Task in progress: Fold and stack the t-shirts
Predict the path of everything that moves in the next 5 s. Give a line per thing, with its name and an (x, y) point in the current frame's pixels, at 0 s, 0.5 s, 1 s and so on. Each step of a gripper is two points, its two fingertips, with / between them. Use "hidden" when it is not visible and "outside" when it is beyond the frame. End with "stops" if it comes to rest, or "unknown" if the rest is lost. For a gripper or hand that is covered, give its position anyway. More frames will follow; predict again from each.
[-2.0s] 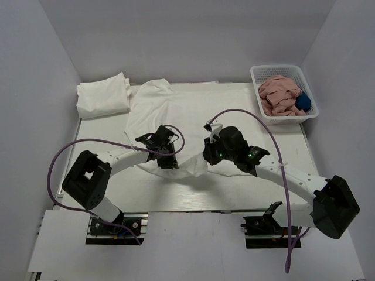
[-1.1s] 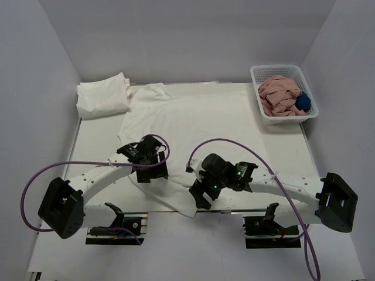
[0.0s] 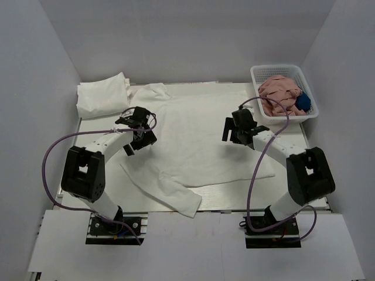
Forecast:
robot's left gripper: (134, 153)/(151, 144) (129, 143)/(144, 135) (127, 129)/(143, 124) (143, 136)/(159, 128) (154, 193)/(170, 185) (166, 201)/(181, 197) (166, 208)/(180, 208) (170, 210)/(170, 210) (156, 217)/(156, 217) (147, 215)/(147, 215) (154, 194)/(154, 194)
robot's right gripper: (225, 137)/(243, 140) (227, 133)/(243, 136) (226, 130)/(242, 131) (226, 121)/(242, 123) (231, 136)/(247, 140) (235, 140)/(251, 145) (237, 141)/(254, 146) (238, 147)/(255, 152) (245, 157)/(262, 164) (251, 159)/(267, 168) (249, 160)/(264, 168)

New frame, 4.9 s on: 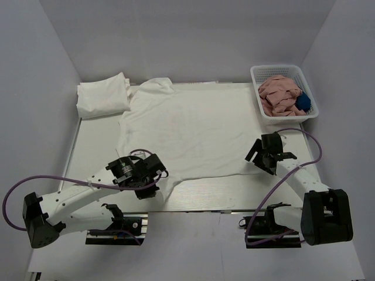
white printed t-shirt: (189, 132) (189, 132) (189, 132) (189, 131) (190, 128) (190, 122) (190, 119) stops
robot's left gripper: (154, 195)/(154, 195) (153, 191)/(153, 191) (153, 189)/(153, 189) (155, 182)/(155, 182) (154, 155)/(154, 155) (145, 136)/(145, 136) (144, 124)/(144, 124) (133, 124)/(149, 115) (128, 164)/(143, 154) (129, 166)/(144, 156) (129, 168)/(144, 157)
robot's right gripper: (249, 159)/(264, 168) (251, 158)/(263, 166) (254, 161)/(268, 170) (259, 167)/(259, 167) (254, 150)/(254, 150) (251, 132)/(251, 132) (250, 124)/(250, 124) (234, 119)/(249, 125) (189, 138)/(203, 133) (153, 131)/(164, 124) (156, 133)/(158, 133)

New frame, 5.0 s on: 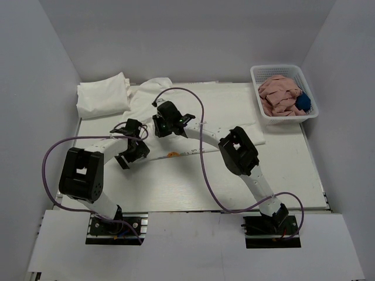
white printed t-shirt: (190, 118) (190, 118) (190, 118) (190, 118) (190, 119) (190, 123) (192, 140) (193, 142) (189, 147) (185, 154) (184, 155)
robot's left gripper: (129, 168)/(144, 157) (128, 170)/(144, 160) (128, 170)/(144, 160) (128, 176)/(144, 165) (131, 154)/(147, 144) (129, 166)/(144, 156) (128, 196)/(141, 181) (135, 157)/(149, 144) (136, 159)/(150, 148) (129, 184)/(143, 171) (130, 119)/(146, 107)
robot's right gripper: (156, 133)/(158, 133) (161, 124)/(161, 124) (171, 119)/(172, 119) (177, 124)/(193, 119) (227, 129)/(244, 132) (231, 133)/(246, 138) (238, 160)/(253, 167) (236, 149)/(252, 153) (232, 146)/(248, 150) (231, 145)/(247, 148) (226, 124)/(241, 127)

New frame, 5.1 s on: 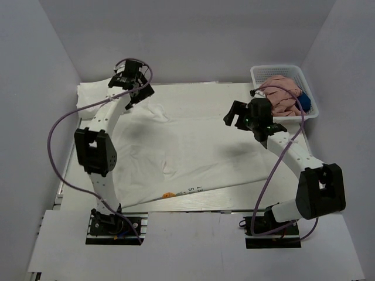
robot's left gripper: (133, 106)/(149, 96) (140, 103)/(155, 97) (143, 106)/(152, 103) (146, 104)/(146, 104) (143, 104)/(143, 104) (143, 104)/(143, 104) (140, 106)/(140, 106) (141, 107)/(141, 107) (142, 107)/(142, 107) (141, 109)/(141, 109) (138, 125)/(138, 125)
robot's right gripper: (225, 118)/(240, 122) (228, 108)/(245, 109) (226, 108)/(243, 109) (222, 101)/(238, 102) (230, 105)/(245, 107) (235, 109)/(247, 112) (242, 114)/(242, 114) (240, 104)/(247, 106) (237, 114)/(248, 116) (240, 114)/(240, 114) (243, 116)/(243, 116)

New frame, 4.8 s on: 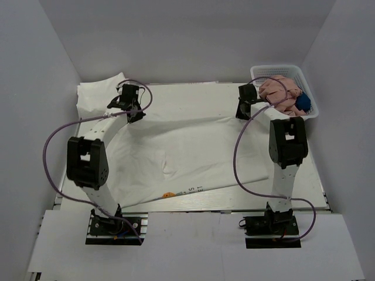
white printed t-shirt: (183, 156) (183, 164) (182, 168) (181, 170) (181, 170) (182, 167) (191, 147) (192, 145) stops
robot's left gripper: (139, 118)/(139, 118) (136, 142)/(136, 142) (143, 162)/(143, 162) (140, 192)/(156, 182) (135, 172)/(152, 163) (140, 166)/(156, 156) (186, 101)/(198, 96) (195, 96)/(205, 91) (177, 53)/(193, 49) (164, 156)/(180, 150) (162, 200)/(176, 196)
robot's right gripper: (242, 117)/(242, 117) (244, 116)/(244, 116) (248, 122)/(248, 122) (252, 142)/(268, 150) (234, 131)/(251, 135) (221, 147)/(236, 150) (199, 195)/(212, 186) (198, 203)/(206, 190) (205, 181)/(218, 173) (207, 199)/(222, 193) (208, 204)/(222, 199)

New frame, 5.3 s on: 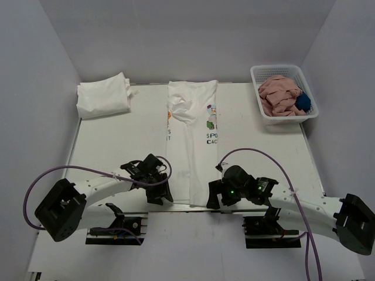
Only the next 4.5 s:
white printed t-shirt: (192, 144) (192, 143) (192, 138) (192, 125) (192, 121) stops
robot's left gripper: (163, 204)/(173, 201) (169, 201)/(169, 201) (176, 182)/(176, 182) (173, 143)/(173, 143) (169, 130)/(169, 130) (171, 126)/(171, 126) (165, 119)/(181, 114) (154, 131)/(171, 126) (154, 158)/(170, 153) (168, 153)/(168, 153)
robot's right gripper: (207, 206)/(221, 201) (212, 204)/(215, 203) (214, 187)/(214, 187) (211, 145)/(211, 145) (209, 129)/(209, 129) (209, 124)/(209, 124) (206, 121)/(214, 122) (210, 128)/(226, 130) (209, 152)/(225, 154) (212, 152)/(213, 152)

